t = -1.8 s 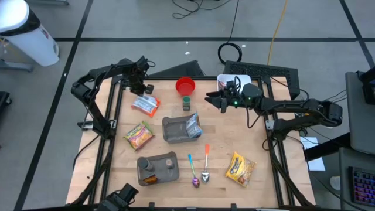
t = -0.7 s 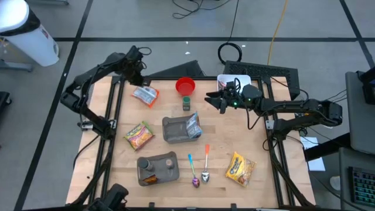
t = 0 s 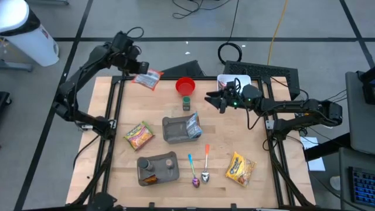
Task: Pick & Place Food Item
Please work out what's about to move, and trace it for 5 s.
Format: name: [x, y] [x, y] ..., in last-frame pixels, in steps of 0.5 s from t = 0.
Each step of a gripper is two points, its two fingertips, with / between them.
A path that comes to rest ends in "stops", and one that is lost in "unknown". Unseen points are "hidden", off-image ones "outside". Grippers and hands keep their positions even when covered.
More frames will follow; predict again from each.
orange snack bag: [148, 79] [163, 72] [172, 72] [176, 72] [177, 73] [178, 74] [179, 74] [188, 89] [198, 105] [207, 120] [202, 119]
robot's left gripper: [146, 72]/[146, 72] [160, 66]/[160, 66] [170, 65]/[170, 65] [173, 66]/[173, 66] [173, 66]/[173, 66] [173, 66]/[173, 66] [172, 66]/[173, 66] [171, 55]/[173, 58] [180, 69]/[180, 75] [200, 87]/[198, 93] [204, 96]/[202, 102]
robot's right gripper: [204, 98]/[206, 93] [200, 93]/[202, 90] [191, 84]/[191, 81] [184, 84]/[185, 81] [184, 84]/[185, 81] [184, 83]/[184, 83] [184, 83]/[184, 83] [189, 86]/[189, 86] [207, 99]/[207, 99] [211, 117]/[211, 117] [207, 116]/[207, 116]

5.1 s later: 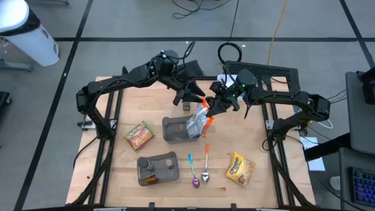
orange snack bag: [201, 119] [201, 118] [201, 114] [202, 109] [202, 104] [201, 95] [200, 90] [199, 88] [198, 86] [198, 87] [202, 97]
robot's left gripper: [205, 96]/[202, 102] [204, 98]/[202, 102] [203, 100]/[203, 100] [203, 99]/[203, 99] [202, 92]/[202, 92] [199, 86]/[199, 86] [198, 79]/[198, 79] [197, 77]/[197, 77] [197, 77]/[197, 77] [197, 77]/[197, 77] [198, 74]/[199, 79]
robot's right gripper: [207, 115]/[207, 115] [207, 115]/[207, 115] [207, 115]/[207, 115] [207, 109]/[206, 109] [211, 97]/[206, 97] [211, 74]/[208, 73] [208, 80]/[208, 77] [205, 85]/[206, 81] [206, 86]/[206, 84] [206, 85]/[206, 85] [207, 94]/[207, 94]

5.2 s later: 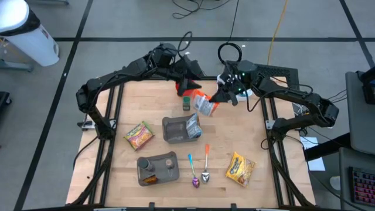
orange snack bag: [205, 103] [205, 111] [205, 111] [204, 111] [204, 111] [203, 111] [191, 104] [173, 98] [162, 100] [169, 114] [189, 114]
robot's left gripper: [201, 79]/[201, 87] [205, 95]/[205, 101] [204, 101]/[204, 107] [204, 100]/[204, 106] [207, 101]/[207, 102] [205, 103]/[205, 103] [194, 97]/[194, 97] [177, 87]/[177, 87] [162, 89]/[162, 89] [168, 104]/[168, 104] [189, 106]/[189, 106]
robot's right gripper: [209, 101]/[209, 101] [208, 107]/[208, 107] [207, 106]/[207, 106] [207, 105]/[207, 105] [207, 105]/[207, 105] [207, 105]/[207, 105] [208, 95]/[206, 93] [207, 80]/[207, 76] [206, 76]/[207, 74] [204, 91]/[206, 86] [227, 97]/[229, 90]

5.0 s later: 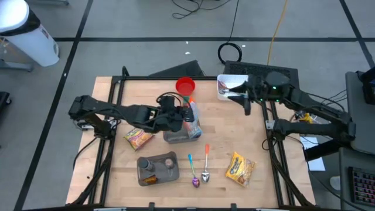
orange snack bag: [189, 114] [187, 115] [175, 122] [174, 121] [175, 122] [178, 122] [181, 123] [184, 123] [187, 124] stops
robot's left gripper: [189, 106]/[189, 106] [191, 105]/[191, 105] [180, 113]/[180, 113] [177, 114]/[177, 114] [177, 112]/[177, 112] [179, 119]/[179, 119] [180, 116]/[180, 116] [186, 114]/[186, 114] [190, 116]/[190, 116] [192, 116]/[193, 116] [190, 114]/[196, 113]
robot's right gripper: [227, 97]/[229, 90] [235, 104]/[236, 99] stops

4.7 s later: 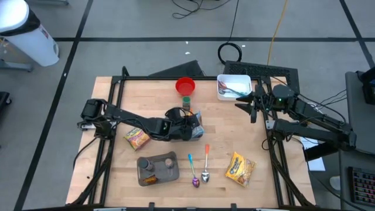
robot's left gripper: [191, 116]/[194, 116] [189, 107]/[195, 107] [173, 99]/[177, 101] [162, 102]/[165, 106] [165, 97]/[168, 103] [165, 98]/[168, 104] [165, 115]/[166, 121] [169, 134]/[170, 140] [171, 146]/[173, 152] stops
robot's right gripper: [235, 104]/[236, 100] [235, 104]/[236, 100] [234, 104]/[235, 100] [224, 94]/[225, 91] [215, 92]/[215, 92] [218, 98]/[214, 95] [207, 147]/[205, 133] [214, 180]/[210, 168] [207, 190]/[202, 179] [208, 187]/[205, 177] [206, 183]/[204, 173]

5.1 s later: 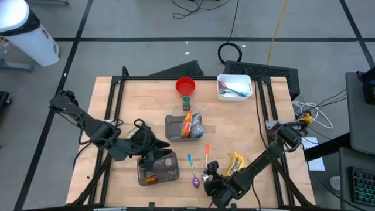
orange-handled spoon: [206, 165] [206, 161] [210, 158] [214, 162] [220, 132] [227, 103] [232, 85] [233, 83] [233, 85] [233, 86] [234, 88]
robot's left gripper: [171, 146]/[173, 151] [171, 146]/[172, 151] [171, 146]/[172, 151] [171, 146]/[172, 151] [170, 145]/[172, 150] [171, 143]/[173, 149] [172, 129]/[174, 136] [172, 125]/[172, 132] [173, 118]/[174, 124] [174, 112]/[175, 118] [174, 112]/[175, 118]
robot's right gripper: [205, 182]/[203, 172] [203, 178]/[202, 170] [205, 172]/[205, 172] [204, 172]/[204, 172] [207, 155]/[207, 155] [218, 113]/[218, 113] [221, 86]/[221, 86] [219, 81]/[219, 81] [220, 80]/[220, 80] [220, 82]/[220, 82] [222, 86]/[222, 86]

